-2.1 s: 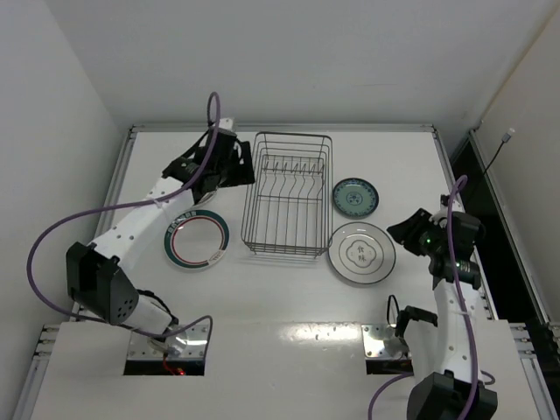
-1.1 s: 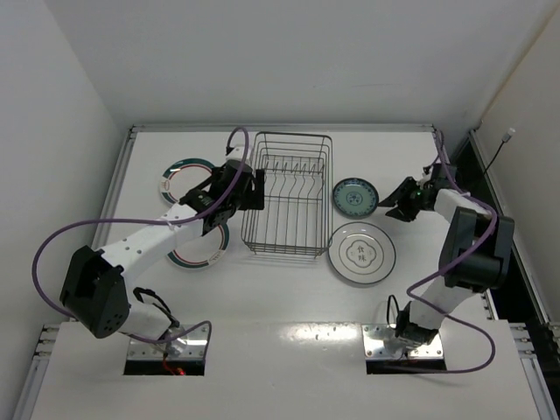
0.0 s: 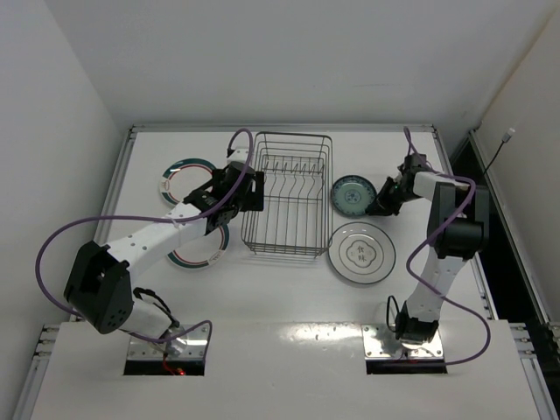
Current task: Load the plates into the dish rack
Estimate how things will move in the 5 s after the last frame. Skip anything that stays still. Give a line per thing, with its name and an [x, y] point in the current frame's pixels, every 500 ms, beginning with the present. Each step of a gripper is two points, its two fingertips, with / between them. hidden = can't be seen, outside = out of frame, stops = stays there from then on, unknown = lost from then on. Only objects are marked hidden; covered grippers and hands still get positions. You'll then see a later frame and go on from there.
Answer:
small blue-green patterned plate: [353, 196] [358, 176] [359, 137] [332, 163] [323, 166] [318, 172] [318, 177] stops
white plate with Chinese characters: [361, 253] [361, 253] [361, 253] [361, 253] [361, 253] [361, 253] [361, 253] [361, 253] [372, 238] [402, 199] [350, 148]
robot's right gripper: [367, 211]/[368, 212] [389, 187]/[389, 187] [371, 147]/[371, 147] [349, 163]/[349, 163] [330, 171]/[330, 171] [320, 179]/[326, 180] [390, 175]/[411, 188] [382, 253]/[399, 269] [376, 265]/[380, 270] [421, 209]/[421, 210] [372, 153]/[372, 153]

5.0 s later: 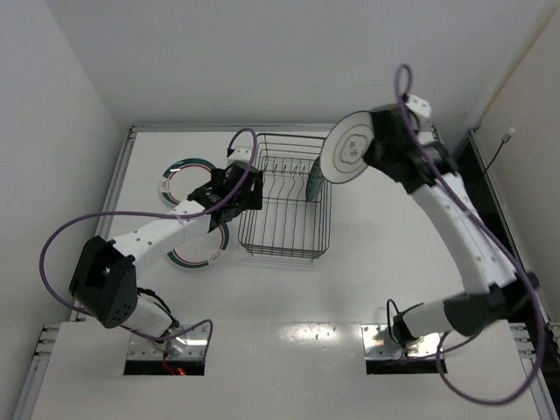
white plate with Chinese characters: [349, 147] [314, 157] [312, 163] [309, 169] stops
plate with green and red rim: [190, 183] [190, 183] [190, 183] [190, 183] [190, 183] [190, 183] [187, 184] [185, 181] [208, 150] [253, 109] [300, 150]
robot's left gripper: [229, 195]/[253, 197] [228, 195]/[252, 197] [228, 195]/[252, 196] [228, 197]/[252, 198] [205, 196]/[235, 194] [205, 172]/[230, 172] [206, 194]/[217, 195] [201, 193]/[202, 193] [215, 130]/[215, 130] [264, 99]/[264, 99] [304, 135]/[304, 135]
robot's right gripper: [372, 153]/[372, 153] [334, 158]/[334, 158] [327, 159]/[327, 159] [318, 165]/[321, 166] [310, 164]/[330, 167] [333, 146]/[354, 152] [349, 146]/[369, 154] [366, 141]/[386, 150] [370, 140]/[391, 149] stops

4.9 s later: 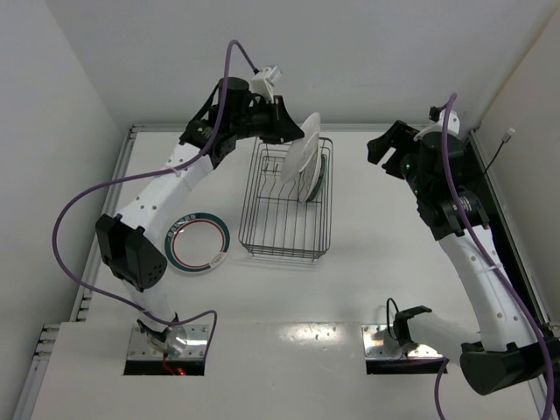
plate with green and red rim: [301, 148] [297, 160] [298, 159] [297, 167] [300, 170] stops
plate with green and red rim: [197, 242] [197, 242] [197, 242] [197, 242] [197, 242] [197, 242] [197, 242] [197, 242] [197, 242] [189, 233] [183, 221]
robot's left gripper: [304, 133]/[304, 133] [300, 144]/[300, 144] [301, 141]/[301, 141] [302, 151]/[302, 151] [297, 150]/[319, 147] [238, 143]/[271, 138] [196, 214]/[228, 210] [209, 233]/[211, 233] [195, 232]/[195, 232] [178, 220]/[178, 220] [175, 194]/[179, 193]
robot's right gripper: [371, 143]/[391, 152] [371, 143]/[391, 152] [371, 143]/[392, 152] [371, 143]/[392, 152] [373, 146]/[394, 155] [372, 147]/[392, 157] [367, 150]/[387, 159] [372, 148]/[393, 158] [377, 149]/[397, 158] stops

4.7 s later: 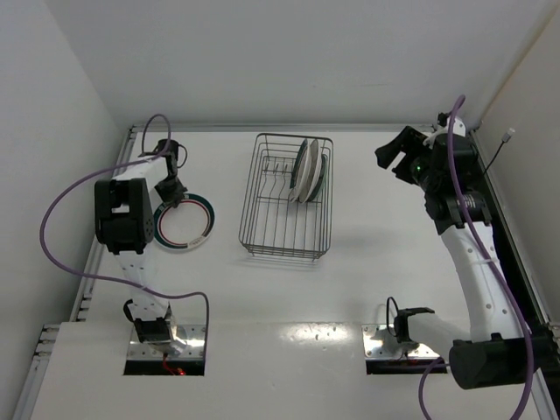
plate with green and red rim: [183, 221] [183, 221] [183, 221] [182, 221] [186, 210] [201, 168] [261, 136] [285, 142] [284, 155] [283, 165] [291, 171]
robot's left gripper: [174, 206]/[174, 206] [194, 194]/[210, 189] [203, 226]/[223, 226] [208, 226]/[212, 226] [204, 226]/[205, 226] [218, 143]/[218, 143] [264, 106]/[264, 106] [283, 126]/[284, 126] [283, 139]/[283, 139] [280, 149]/[280, 149] [280, 142]/[304, 136]
robot's right gripper: [378, 151]/[398, 160] [377, 154]/[397, 164] [376, 155]/[396, 164] [383, 154]/[401, 164] [385, 154]/[403, 164] [384, 154]/[402, 164] [384, 154]/[402, 164] [384, 155]/[402, 165] [383, 156]/[402, 166] [386, 157]/[404, 167] [388, 158]/[406, 169]

